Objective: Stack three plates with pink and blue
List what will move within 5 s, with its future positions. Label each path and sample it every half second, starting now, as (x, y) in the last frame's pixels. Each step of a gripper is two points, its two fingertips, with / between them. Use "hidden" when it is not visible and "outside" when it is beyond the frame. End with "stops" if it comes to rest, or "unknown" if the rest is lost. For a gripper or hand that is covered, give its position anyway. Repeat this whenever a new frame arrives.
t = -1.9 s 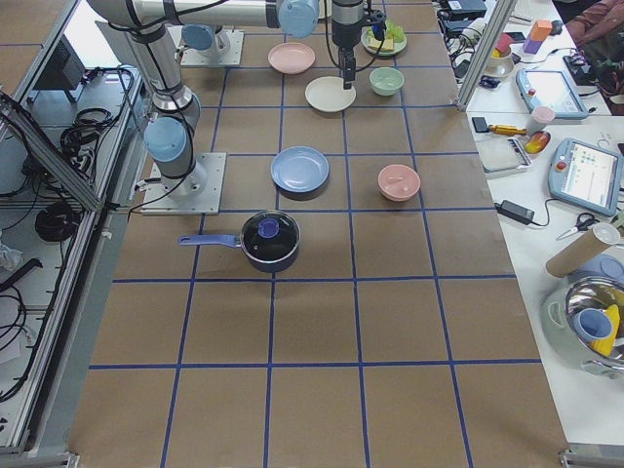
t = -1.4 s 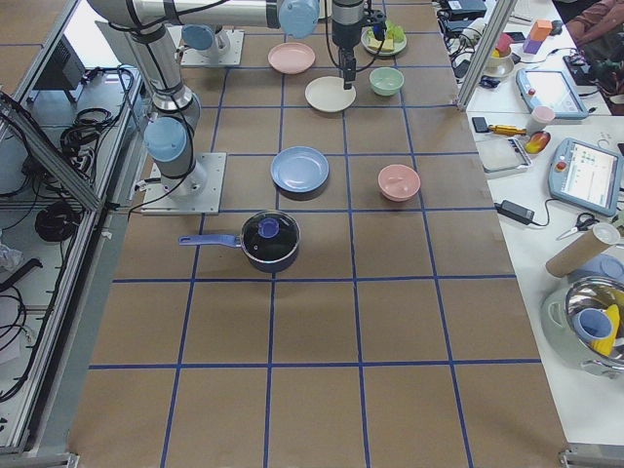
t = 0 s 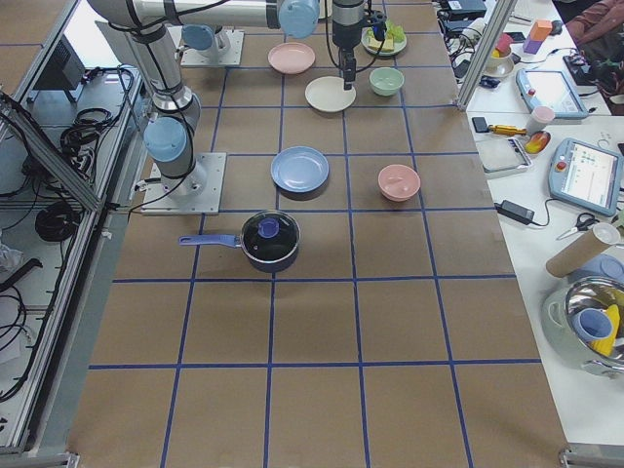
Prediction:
pink plate: (292, 58) (292, 58) (292, 58) (292, 58) (292, 58) (292, 58) (292, 58) (292, 58) (297, 54) (308, 47) (317, 48)
left gripper: outside outside outside outside (301, 53)/(302, 48) (299, 57)/(300, 52) (295, 63)/(296, 58) (291, 70)/(292, 65) (297, 69)/(297, 64) (312, 61)/(312, 57) (324, 61)/(324, 57)

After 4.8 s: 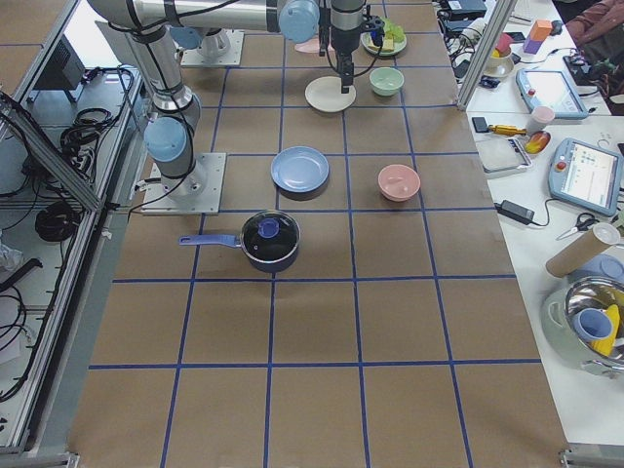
pink plate: (315, 42) (321, 61) (328, 79) (328, 80) (329, 86) (330, 92) stops
right gripper: (345, 94)/(345, 88) (346, 93)/(346, 87) (347, 94)/(347, 88) (346, 121)/(346, 114) (330, 156)/(330, 149) (313, 191)/(314, 183) (309, 197)/(310, 190) (306, 203)/(307, 195) (304, 201)/(305, 195) (302, 200)/(302, 195) (301, 196)/(301, 192)
left gripper: (322, 56)/(322, 52) (328, 72)/(328, 69) (333, 88)/(333, 85) (333, 91)/(333, 88) (337, 91)/(337, 87) (342, 91)/(342, 85) (337, 53)/(337, 48) (332, 19)/(332, 14) outside outside outside

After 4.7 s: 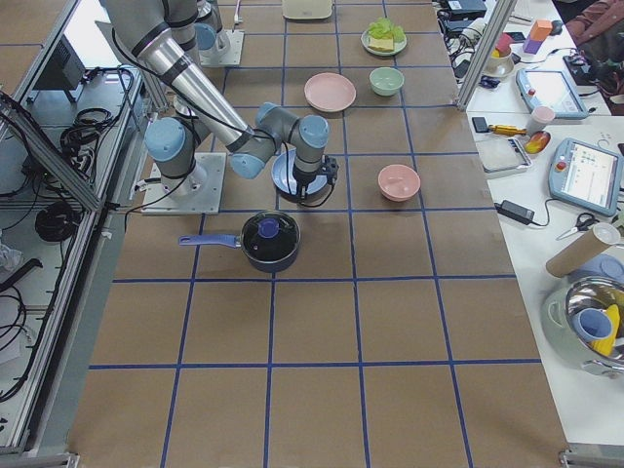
blue plate: (300, 172) (301, 168) (302, 165) (313, 140) (326, 111) (334, 98) (337, 92) (335, 90) stops
right gripper: (301, 199)/(301, 195) (300, 194)/(300, 190) (300, 188)/(300, 184) (306, 162)/(307, 158) (316, 130)/(316, 127) (323, 115)/(324, 111) (326, 107)/(327, 103) (324, 104)/(325, 100) (322, 101)/(323, 97) (334, 105)/(334, 100) (346, 109)/(345, 103)

